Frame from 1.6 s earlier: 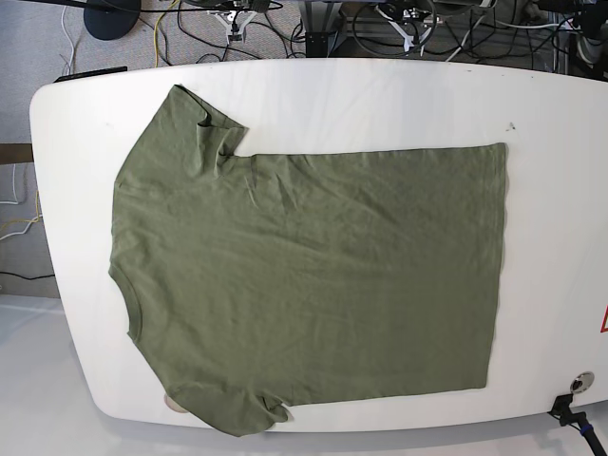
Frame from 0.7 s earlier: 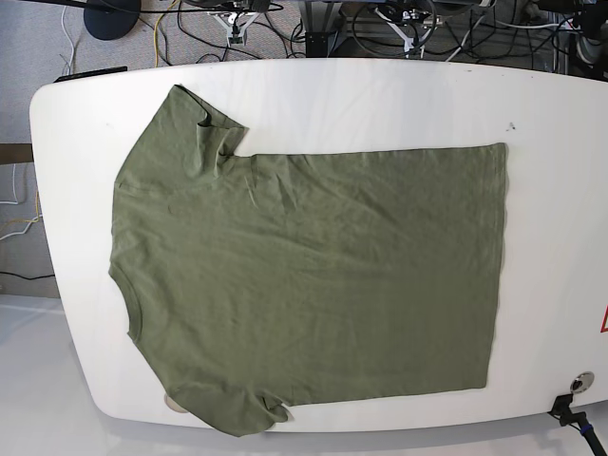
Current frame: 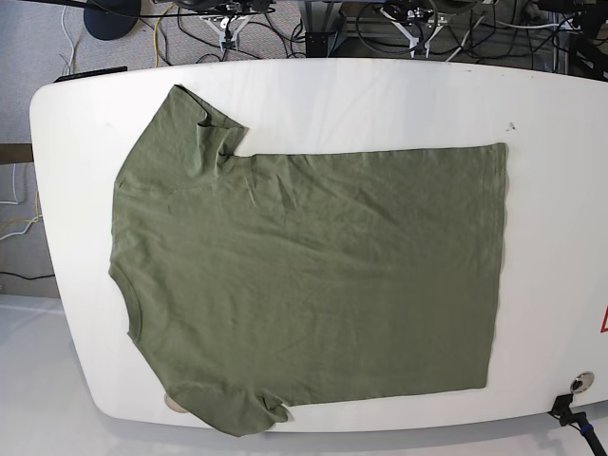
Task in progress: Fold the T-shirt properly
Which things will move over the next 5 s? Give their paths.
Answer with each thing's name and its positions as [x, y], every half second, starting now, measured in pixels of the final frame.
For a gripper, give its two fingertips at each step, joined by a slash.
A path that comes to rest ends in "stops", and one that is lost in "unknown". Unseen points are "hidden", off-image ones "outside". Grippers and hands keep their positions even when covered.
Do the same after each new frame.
robot's left gripper: [411, 25]/[409, 25] [417, 20]/[400, 19] [424, 6]/[402, 5] outside [464, 31]/[434, 25] [509, 127]/[483, 131] [524, 144]/[505, 153] [523, 140]/[507, 151] [525, 150]/[509, 161] [521, 163]/[504, 181] [491, 170]/[480, 180]
robot's right gripper: [238, 14]/[237, 14] [241, 22]/[234, 22] [243, 1]/[217, 3] outside [215, 13]/[180, 17] [194, 111]/[168, 104] [169, 118]/[157, 102] [178, 126]/[170, 109] [194, 117]/[194, 116] stops

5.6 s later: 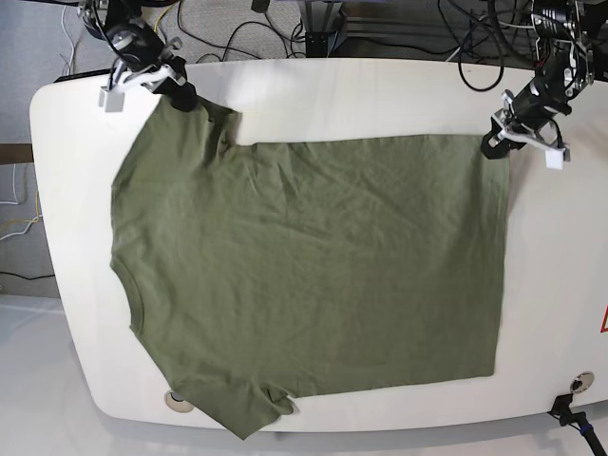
olive green T-shirt: [298, 261] [308, 233] [317, 218] [325, 247] [327, 254] [329, 257] stops
robot's left gripper: [494, 162]/[493, 163] [516, 85]/[515, 85] [519, 165]/[519, 165] [534, 208]/[534, 208] [540, 231]/[540, 231] [545, 245]/[537, 258] [585, 246]/[545, 249] [553, 214]/[513, 204] [574, 204]/[539, 200] [573, 196]/[538, 198] [545, 195]/[515, 195]
robot's right gripper: [190, 116]/[189, 115] [181, 45]/[180, 44] [160, 146]/[159, 146] [174, 214]/[173, 214] [186, 254]/[185, 254] [188, 279]/[169, 266] [147, 227]/[108, 230] [150, 198]/[116, 197] [164, 196]/[136, 193] [153, 194]/[151, 194] [155, 195]/[153, 195]

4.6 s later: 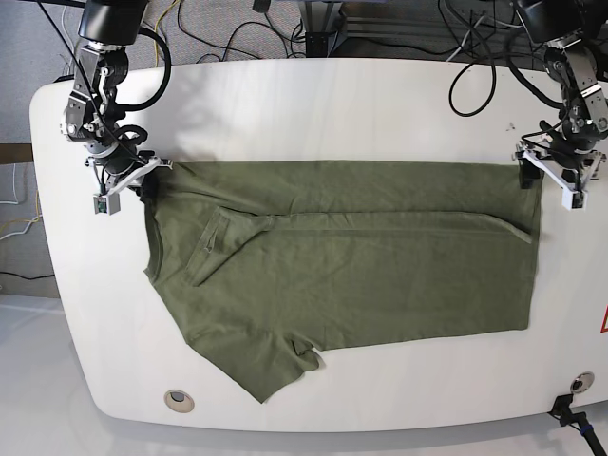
olive green T-shirt: [330, 259] [332, 259] [333, 226] [334, 185] [338, 167] stops
robot's left gripper: [564, 194]/[529, 195] [541, 195]/[519, 196] [531, 172]/[529, 172] [534, 102]/[531, 102] [564, 104]/[531, 97] [585, 206]/[550, 202] [576, 249]/[547, 254] [554, 246]/[541, 248] [548, 239]/[547, 239] stops
robot's right gripper: [154, 194]/[152, 194] [155, 195]/[153, 195] [158, 170]/[156, 169] [150, 98]/[147, 98] [148, 103]/[124, 104] [158, 188]/[125, 190] [184, 211]/[152, 214] [180, 238]/[148, 239] [208, 312]/[179, 309] [254, 303]/[226, 301] [249, 299]/[248, 299]

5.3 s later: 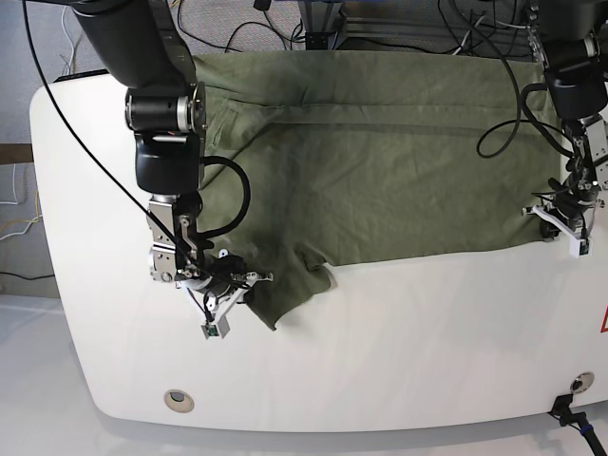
olive green T-shirt: [339, 165] [340, 162] [344, 151] [349, 135] [348, 124] [348, 110] [344, 112] [337, 110] [340, 113] [343, 115] [346, 119]
robot's left gripper: [549, 239]/[549, 239] [542, 240]/[541, 240] [567, 242]/[566, 242] [583, 209]/[582, 209] [574, 175]/[573, 175] [591, 163]/[590, 163] [577, 150]/[576, 150] [588, 127]/[563, 122] [567, 131]/[547, 124] [530, 110]/[526, 108] [532, 158]/[527, 157]
robot's right gripper: [248, 302]/[247, 302] [244, 276]/[242, 276] [233, 243]/[232, 243] [238, 191]/[237, 191] [228, 154]/[227, 155] [208, 138]/[207, 138] [206, 135]/[205, 136] [213, 128]/[196, 137] [214, 134]/[196, 143] [215, 135]/[197, 144] [218, 158]/[199, 166]

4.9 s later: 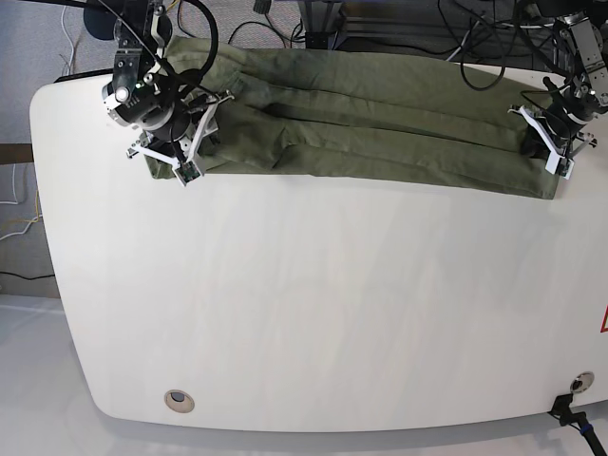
olive green T-shirt: [346, 119] [348, 120] [348, 120] [351, 136] [349, 160] [349, 164] [349, 161] [347, 161] [345, 156] [318, 160] [307, 162]
robot's left gripper: [531, 155]/[527, 154] [532, 158]/[528, 157] [532, 158]/[528, 157] [533, 159]/[529, 157] [537, 178]/[533, 177] [600, 180]/[578, 178] [567, 159]/[540, 159] [548, 176]/[534, 177] [533, 165]/[532, 165] [473, 169]/[471, 169] [393, 199]/[392, 199]
robot's right gripper: [217, 149]/[199, 158] [215, 181]/[197, 189] [220, 138]/[219, 138] [230, 153]/[230, 153] [225, 189]/[224, 189] stops

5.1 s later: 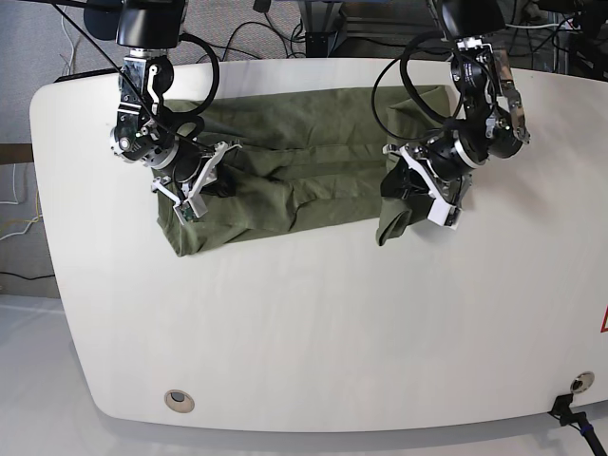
olive green T-shirt: [306, 162] [301, 162] [301, 162] [301, 162] [298, 158] [293, 152] [296, 154] [301, 166] [302, 171] stops
robot's left gripper: [390, 202]/[389, 201] [363, 193]/[362, 193] [364, 207]/[343, 195] [376, 220]/[376, 219] [373, 168]/[373, 168] [339, 155]/[339, 155] [374, 126]/[374, 126] [413, 181]/[413, 181] [418, 177]/[418, 177] [381, 163]/[380, 163] [329, 153]/[329, 153]

